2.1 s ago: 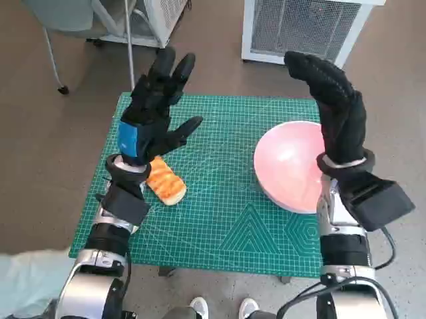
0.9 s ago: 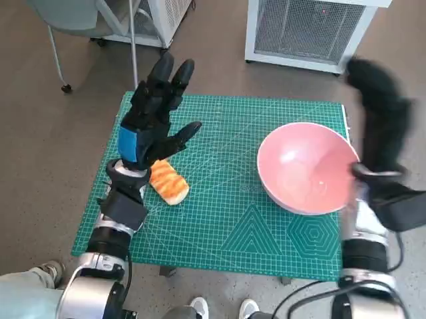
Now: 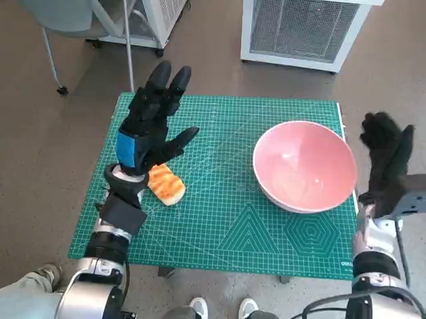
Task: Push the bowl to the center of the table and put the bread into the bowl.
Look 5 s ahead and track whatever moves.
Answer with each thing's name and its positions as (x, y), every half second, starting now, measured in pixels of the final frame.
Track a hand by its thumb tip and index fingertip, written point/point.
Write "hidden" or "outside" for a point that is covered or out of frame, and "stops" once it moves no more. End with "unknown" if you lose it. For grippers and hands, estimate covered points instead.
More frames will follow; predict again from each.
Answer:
pink bowl: (306, 167) (291, 164) (269, 165) (250, 166) (235, 165) stops
hand on the left: (198, 129)/(188, 68) (196, 129)/(186, 68) (195, 129)/(184, 68) (192, 129)/(182, 68) (187, 129)/(177, 67) (183, 131)/(172, 69) (173, 133)/(166, 71) (146, 148)/(157, 92) (130, 163)/(156, 116) (135, 181)/(169, 145) (140, 186)/(174, 153)
hand on the right: (410, 126)/(382, 114) (372, 132)/(344, 124) (344, 129)/(317, 123) (322, 117)/(296, 112) (308, 108)/(281, 106) (319, 99)/(287, 92) (336, 99)/(287, 72) (343, 123)/(281, 80) (346, 123)/(283, 83) (344, 121)/(281, 83) (342, 120)/(280, 85)

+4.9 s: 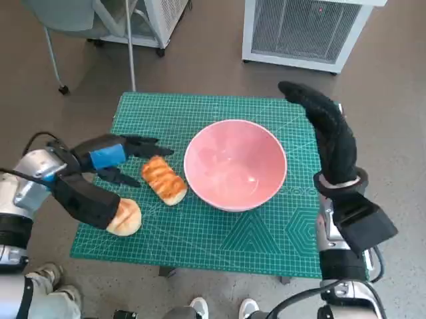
long striped bread: (164, 180) (164, 180) (164, 180) (164, 180) (158, 159) (153, 139) (147, 118) (205, 139) (234, 151) (230, 157) (223, 162)
hand on the left: (140, 185)/(173, 152) (143, 189)/(178, 156) (148, 192)/(181, 160) (154, 193)/(184, 163) (146, 172)/(178, 143) (138, 151)/(172, 122) (130, 130)/(166, 102) (186, 143)/(227, 122) (215, 154)/(255, 136) (212, 168)/(253, 138) (194, 185)/(238, 139)
hand on the right: (342, 120)/(280, 85) (343, 121)/(280, 86) (344, 122)/(282, 87) (345, 122)/(284, 88) (346, 123)/(284, 88) (346, 123)/(284, 89) (347, 124)/(285, 90) (349, 126)/(286, 89) (353, 127)/(288, 89) stops

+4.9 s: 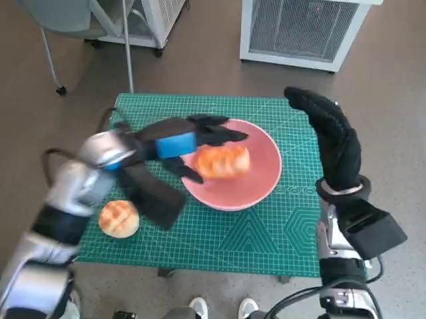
long striped bread: (222, 161) (226, 166) (230, 171) (234, 175) stops
round bread bun: (122, 217) (122, 217) (122, 217) (122, 217) (122, 217) (123, 216) (127, 211) (130, 210) (135, 205) (169, 152) (240, 153)
hand on the left: (202, 181)/(247, 136) (163, 201)/(205, 150) (124, 222)/(162, 165) (93, 240)/(129, 179) (97, 246)/(132, 194) (108, 241)/(139, 196) (124, 231)/(147, 193) (123, 227)/(150, 196) (124, 222)/(155, 195) (153, 169)/(192, 138) (221, 167)/(266, 142)
hand on the right: (352, 130)/(286, 91) (348, 131)/(282, 92) (344, 132)/(278, 93) (340, 133)/(275, 93) (341, 131)/(275, 92) (344, 130)/(277, 92) (348, 130)/(280, 93) (348, 130)/(281, 93) (349, 128)/(281, 92) (345, 130)/(279, 95) (344, 130)/(280, 95)

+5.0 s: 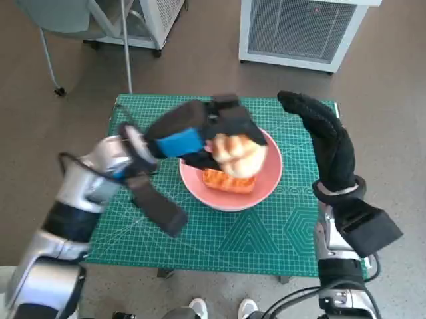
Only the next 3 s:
round bread bun: (240, 153) (240, 152) (231, 169) (228, 184) stops
hand on the left: (221, 167)/(266, 142) (229, 170)/(267, 139) (234, 175)/(271, 127) (228, 158)/(255, 85) (194, 137)/(209, 59) (163, 132)/(174, 45) (166, 139)/(178, 59)
hand on the right: (344, 130)/(280, 95) (349, 131)/(282, 96) (350, 132)/(283, 96) (351, 127)/(282, 92) (357, 118)/(283, 78) (355, 108)/(278, 67) (355, 106)/(277, 66)

